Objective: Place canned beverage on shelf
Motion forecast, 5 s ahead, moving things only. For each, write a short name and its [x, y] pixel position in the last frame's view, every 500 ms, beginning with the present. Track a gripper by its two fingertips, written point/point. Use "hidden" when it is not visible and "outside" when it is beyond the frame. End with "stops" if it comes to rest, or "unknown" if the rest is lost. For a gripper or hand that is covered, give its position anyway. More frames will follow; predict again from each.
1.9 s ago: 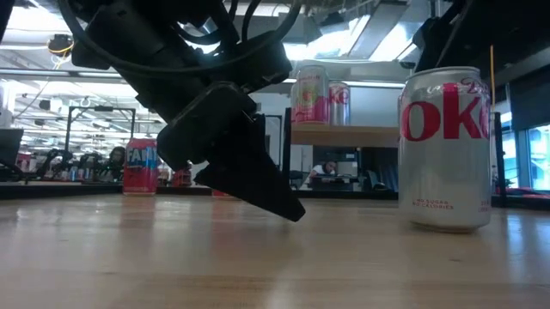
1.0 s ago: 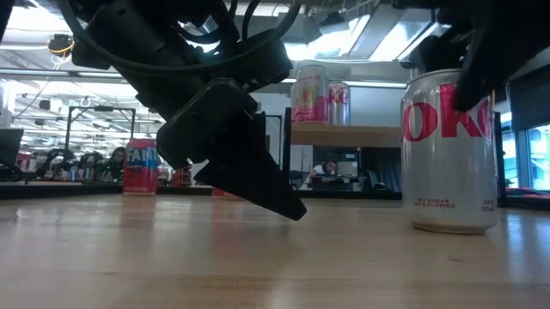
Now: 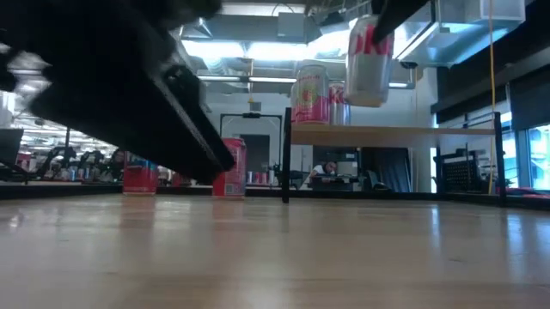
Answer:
silver Diet Coke can: [370, 61] [358, 75] [347, 90] [343, 95] stops
robot's left gripper: [233, 167]/[218, 177] [216, 149]/[199, 148] [234, 153]/[231, 156] [241, 155]/[243, 158] [256, 140]/[256, 145] [235, 72]/[233, 59] [22, 27]/outside outside outside outside outside
robot's right gripper: [374, 40]/[365, 45] [358, 68]/[355, 73] [344, 80]/[341, 85] [351, 76]/[347, 81] [366, 16]/[360, 35] outside/[351, 7] outside outside outside stops

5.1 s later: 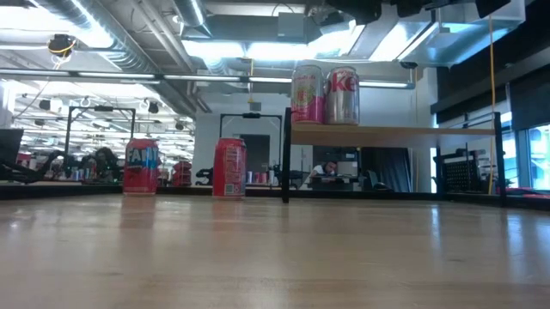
blue Red Bull can: hidden hidden hidden [56, 104] [202, 93] [230, 111] [235, 121] [232, 131] [229, 140] [226, 140] [223, 141]
robot's left gripper: outside outside outside [61, 104]/[40, 89] [211, 98]/[201, 82] [226, 115]/[216, 105] [239, 122]/[230, 109] [221, 131]/[213, 117] [232, 136]/[220, 123] [238, 128]/[224, 110] [209, 67]/[185, 51]
robot's right gripper: outside outside outside/[329, 2] [412, 6]/[370, 39] [453, 4]/[401, 43] [454, 33]/[407, 68] [449, 42]/[401, 73] [449, 39]/[400, 70] [449, 39]/[400, 70] [449, 39]/[400, 70] [427, 40]/[389, 68]

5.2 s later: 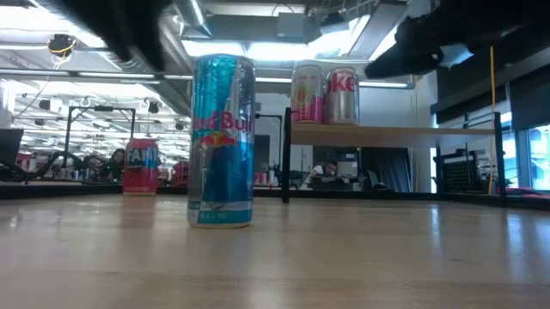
blue Red Bull can: [222, 141] [222, 141] [220, 140] [218, 140] [229, 139] [312, 61] [385, 26] [386, 57] [375, 86] [370, 93] [365, 101]
robot's left gripper: [164, 70]/[134, 60] [165, 135]/[145, 129] [181, 144]/[168, 136] [181, 144]/[168, 136] [181, 143]/[168, 136] [157, 140]/[134, 123] [152, 140]/[132, 115] [154, 140]/[137, 114] [156, 138]/[141, 113] [157, 138]/[144, 113] [154, 140]/[137, 114]
robot's right gripper: [395, 53]/[367, 76] [283, 20]/[277, 52] [216, 61]/[222, 83] [207, 66]/[215, 88] [210, 76]/[214, 88] outside/[295, 10] outside [381, 28]/[379, 34] [367, 66]/[367, 72] [359, 80]/[358, 85] [365, 69]/[366, 77]

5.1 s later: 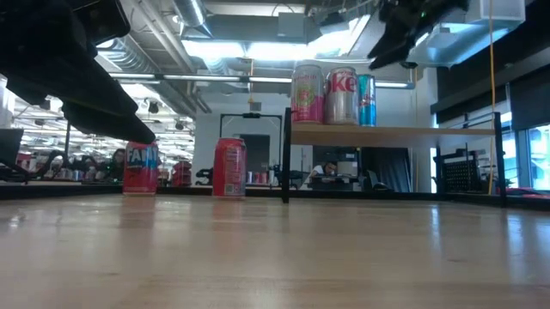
robot's left gripper: [154, 140]/[137, 114] [175, 118]/[164, 84] [244, 87]/[237, 11] [316, 57]/outside [293, 48]/outside [292, 48]/outside [292, 48]/outside [293, 48]/outside [293, 49]/outside [292, 52]/outside [292, 52]/outside
robot's right gripper: [369, 58]/[370, 69] [371, 6]/[365, 29] outside/[422, 20] outside outside outside outside outside outside outside outside

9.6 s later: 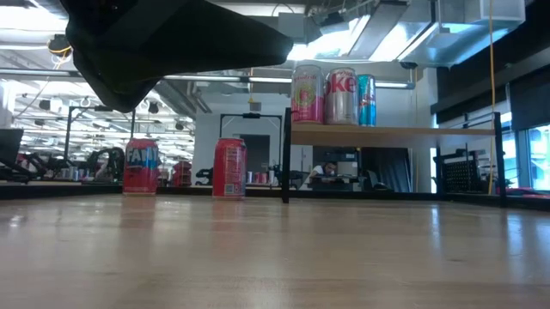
blue Red Bull can: hidden hidden hidden hidden [427, 49] [394, 64] [383, 82] [375, 93] stops
robot's left gripper: [292, 49]/outside [292, 49]/outside [292, 49]/outside [288, 45]/outside [334, 58]/outside [290, 5]/outside [281, 72]/[241, 13] [271, 108]/[225, 67] [270, 107]/[227, 62] [263, 108]/[226, 68] [219, 61]/[223, 53]
robot's right gripper: outside outside outside outside/[534, 19] [425, 20]/[414, 26] [385, 43]/[382, 47] [369, 71]/[368, 75] [367, 75]/[367, 80] [374, 61]/[374, 68] outside/[356, 17] outside/[355, 24]

